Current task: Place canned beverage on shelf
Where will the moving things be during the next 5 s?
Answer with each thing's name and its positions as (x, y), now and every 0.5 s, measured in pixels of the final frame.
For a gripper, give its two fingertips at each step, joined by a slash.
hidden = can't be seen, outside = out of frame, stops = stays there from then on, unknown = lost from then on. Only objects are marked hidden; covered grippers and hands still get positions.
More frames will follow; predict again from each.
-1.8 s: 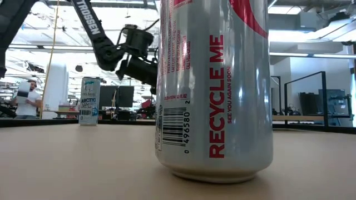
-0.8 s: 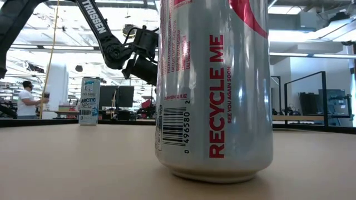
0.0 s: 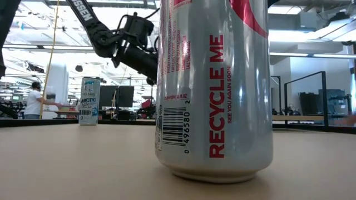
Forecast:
robot's left gripper: (182, 86)/(182, 86) (165, 74)/(165, 74) (161, 74)/(161, 74) (161, 74)/(161, 74) (161, 76)/(161, 76) (161, 76)/(161, 76) (156, 64)/(156, 64) (163, 74)/(170, 73) (163, 88)/(173, 87) (163, 91)/(170, 92) (157, 62)/(162, 61)
robot's right gripper: (193, 77)/(193, 77) (192, 83)/(192, 83) (195, 76)/(196, 76) (197, 78)/(197, 78) (201, 81)/(201, 81) (202, 82)/(202, 82) (210, 53)/(210, 53) (217, 52)/(217, 52) (217, 55)/(217, 55) (218, 56)/(218, 56) (227, 52)/(227, 52)

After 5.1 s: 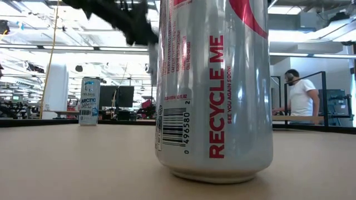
robot's left gripper: (159, 45)/(163, 42) (201, 23)/(204, 15) (228, 57)/(233, 53) (228, 74)/(232, 71) (203, 35)/(209, 26) (130, 10)/outside (111, 13)/outside (113, 15)/(112, 2) stops
robot's right gripper: (228, 48)/(228, 49) (243, 38)/(243, 38) (241, 42)/(241, 42) (240, 43)/(240, 44) (242, 42)/(242, 42) (231, 49)/(230, 54) (222, 56)/(221, 70) (223, 69)/(221, 80) (221, 80)/(220, 86) (228, 66)/(226, 71) (228, 72)/(227, 74)

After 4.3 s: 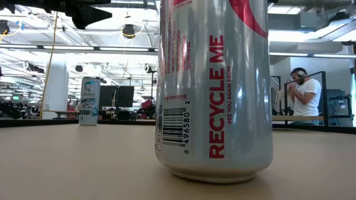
robot's left gripper: (113, 15)/(112, 3) (112, 16)/(112, 4) (112, 18)/(113, 6) (112, 18)/(112, 5) (112, 18)/(112, 5) (112, 18)/(112, 5) (112, 18)/(112, 6) (112, 18)/(112, 6) (112, 17)/(112, 4) (112, 17)/(112, 4) (101, 36)/(108, 30)
robot's right gripper: (221, 71)/(221, 77) (231, 69)/(230, 71) (222, 75)/(222, 78) (225, 83)/(225, 85) (225, 84)/(225, 87) (224, 84)/(224, 86) (224, 84)/(224, 86) (224, 84)/(225, 87) (224, 85)/(225, 87) (224, 84)/(225, 87) (221, 66)/(222, 69)

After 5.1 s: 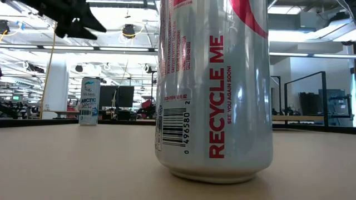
white and blue Celsius can: (90, 102) (90, 102) (90, 102) (90, 102) (90, 102) (102, 94) (119, 82) hidden hidden hidden hidden
robot's left gripper: (98, 39)/(106, 33) (87, 63)/(99, 64) (90, 75)/(101, 77) (87, 81)/(98, 83) (87, 88)/(98, 90) (93, 86)/(100, 86) (137, 58)/(142, 53) (179, 69)/(184, 65) (185, 80)/(192, 76) (187, 69)/(193, 64) (166, 33)/(171, 29)
robot's right gripper: (222, 62)/(222, 66) (227, 37)/(225, 46) (233, 23)/(230, 34) (233, 23)/(230, 34) (233, 23)/(230, 34) (234, 23)/(232, 35) (248, 10)/(241, 27) (273, 9)/(262, 28) (271, 20)/(260, 36) (264, 20)/(254, 36) (232, 37)/(230, 49)

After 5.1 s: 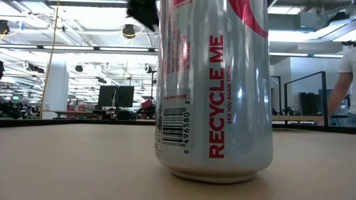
robot's left gripper: (154, 32)/(159, 29) (136, 44)/(138, 38) (137, 51)/(138, 47) (137, 51)/(138, 46) (137, 50)/(138, 46) (138, 49)/(139, 44) stops
robot's right gripper: (222, 41)/(223, 52) (190, 58)/(201, 64) (180, 63)/(189, 68) (182, 70)/(191, 75) (181, 81)/(189, 84) (200, 73)/(204, 76) (227, 57)/(227, 61) (227, 64)/(226, 68) (226, 77)/(226, 80) (226, 76)/(226, 80) (229, 72)/(230, 75)

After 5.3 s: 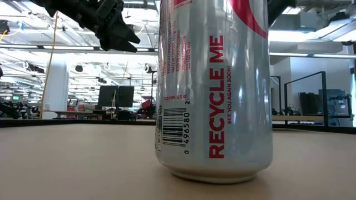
robot's left gripper: (137, 50)/(139, 42) (137, 50)/(139, 42) (138, 46)/(141, 37) (138, 45)/(141, 35) (138, 47)/(140, 36) (139, 45)/(139, 36) (140, 42)/(138, 33) (140, 42)/(138, 32) (141, 40)/(139, 29) stops
robot's right gripper: (232, 57)/(232, 62) (240, 65)/(238, 69) (235, 82)/(235, 82) (231, 83)/(231, 83) (235, 76)/(235, 76) outside outside stops

